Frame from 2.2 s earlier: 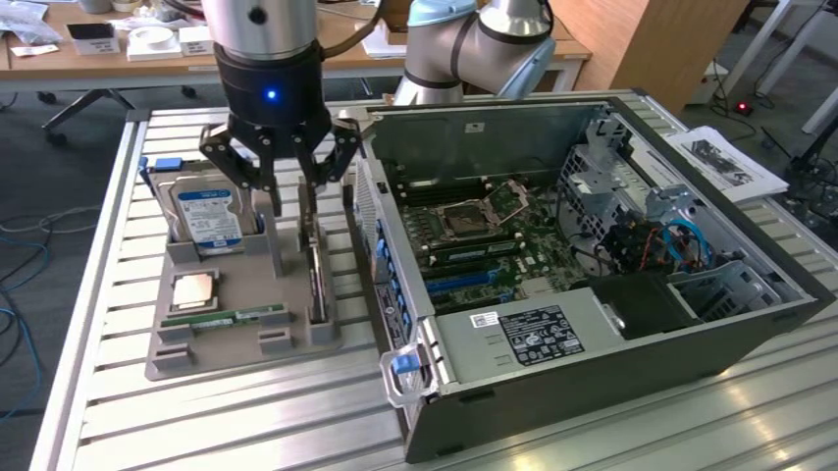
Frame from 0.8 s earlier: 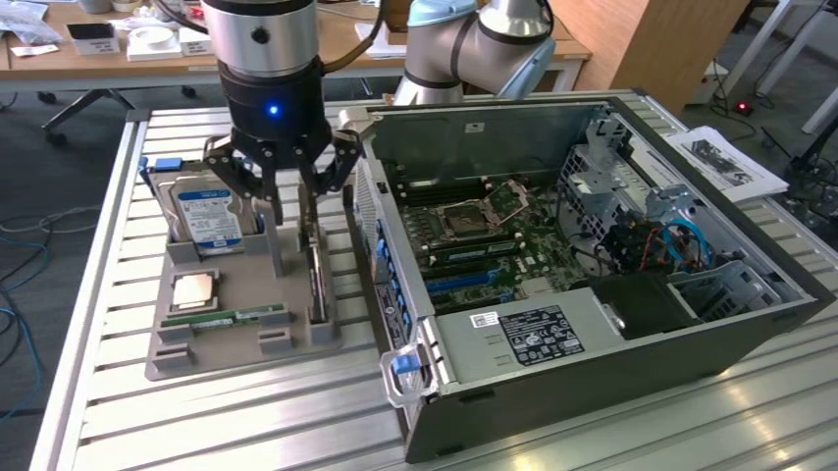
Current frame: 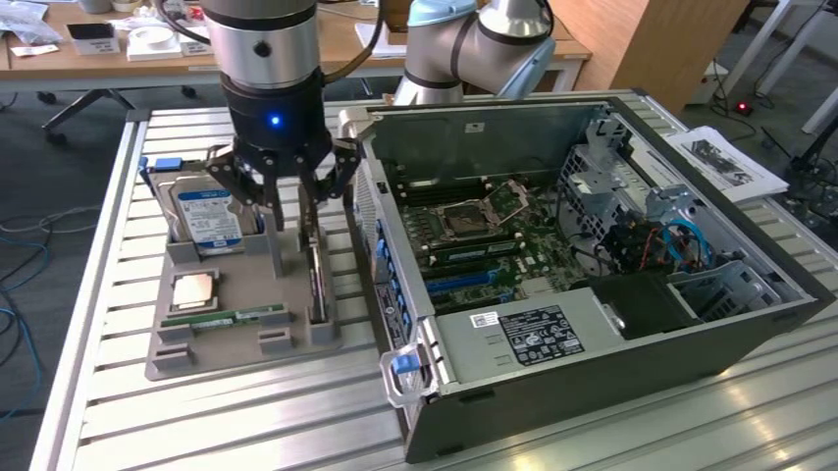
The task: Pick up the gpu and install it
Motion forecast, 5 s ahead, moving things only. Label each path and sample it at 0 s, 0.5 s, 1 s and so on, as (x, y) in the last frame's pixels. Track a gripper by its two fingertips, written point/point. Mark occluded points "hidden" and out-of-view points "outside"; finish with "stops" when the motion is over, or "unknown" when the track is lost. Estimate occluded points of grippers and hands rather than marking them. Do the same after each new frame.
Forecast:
gripper: (308, 219)/(276, 222) (308, 224)/(276, 227) (308, 228)/(277, 231) (308, 232)/(277, 234) (309, 235)/(278, 237) (309, 236)/(278, 238) stops

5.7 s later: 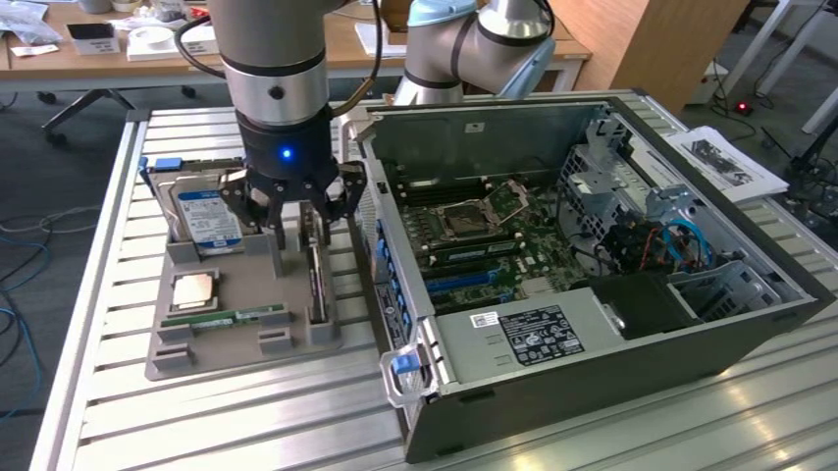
gripper: (320, 238)/(277, 241) (320, 240)/(277, 243) (320, 245)/(278, 248) (320, 249)/(278, 253) (320, 253)/(279, 257) (321, 256)/(279, 260) (323, 257)/(282, 260) (323, 261)/(282, 264) stops

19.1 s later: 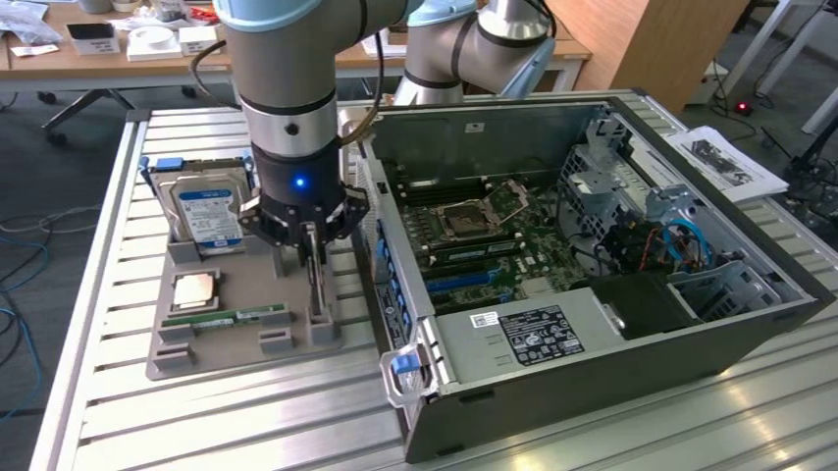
graphics card: (313, 258) (313, 253) (312, 245) (310, 238) (309, 228) (308, 220) (307, 210) (306, 199) (305, 190) (305, 182) (304, 177)
gripper: (314, 259)/(299, 260) (314, 254)/(298, 255) (313, 247)/(298, 248) (313, 238)/(297, 240) (312, 229)/(296, 231) (312, 220)/(295, 221) (312, 209)/(295, 211) (311, 200)/(294, 201) (311, 192)/(293, 193) (310, 185)/(293, 186) (310, 179)/(292, 181)

